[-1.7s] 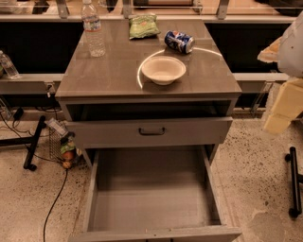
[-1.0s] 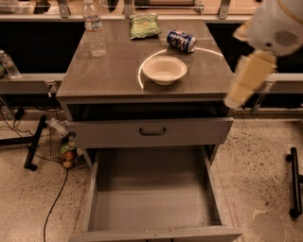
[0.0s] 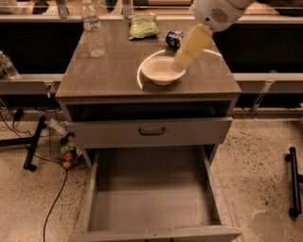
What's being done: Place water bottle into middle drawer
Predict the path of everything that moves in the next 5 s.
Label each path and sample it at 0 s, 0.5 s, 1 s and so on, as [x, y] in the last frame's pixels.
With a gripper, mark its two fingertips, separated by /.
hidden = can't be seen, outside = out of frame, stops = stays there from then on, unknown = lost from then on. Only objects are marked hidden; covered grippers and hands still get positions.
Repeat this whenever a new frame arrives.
clear plastic water bottle: [93, 28] [93, 28] [93, 28] [93, 28] [93, 28] [93, 28] [93, 28] [93, 28] [92, 28] [92, 25] [101, 15]
robot gripper with yellow fingers: [177, 69]/[190, 9] [144, 59]/[159, 8] [112, 50]/[128, 6] [104, 44]/[115, 4] [98, 40]/[106, 7] [90, 40]/[98, 8] [85, 41]/[93, 9] [80, 41]/[89, 12] [76, 37]/[85, 18] [77, 29]/[84, 20] [87, 16]/[93, 9]

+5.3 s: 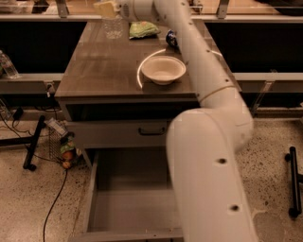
clear plastic water bottle: [109, 9] [130, 0] [130, 1] [166, 3] [210, 8] [228, 28] [246, 48] [255, 89] [247, 113] [239, 134] [228, 149]
robot gripper with yellow fingers: [95, 6]/[100, 0] [117, 0]/[122, 0] [117, 0]/[122, 0] [152, 1]/[156, 0] [193, 4]/[196, 0] [209, 30]/[214, 18] [226, 55]/[232, 37] [237, 98]/[244, 79] [231, 121]/[237, 104] [224, 141]/[230, 125] [215, 156]/[221, 139]

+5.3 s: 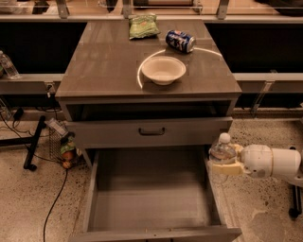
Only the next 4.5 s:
clear plastic water bottle: [222, 158] [194, 168] [172, 172] [161, 175] [154, 180] [155, 182] stops
robot gripper with yellow fingers: [209, 165]/[214, 149] [182, 173]/[188, 159] [162, 176]/[166, 163] [152, 180]/[155, 167] [144, 184]/[148, 171] [145, 186]/[149, 173] [146, 191]/[152, 169] [152, 199]/[162, 162] [177, 199]/[191, 155] [197, 196]/[212, 151]

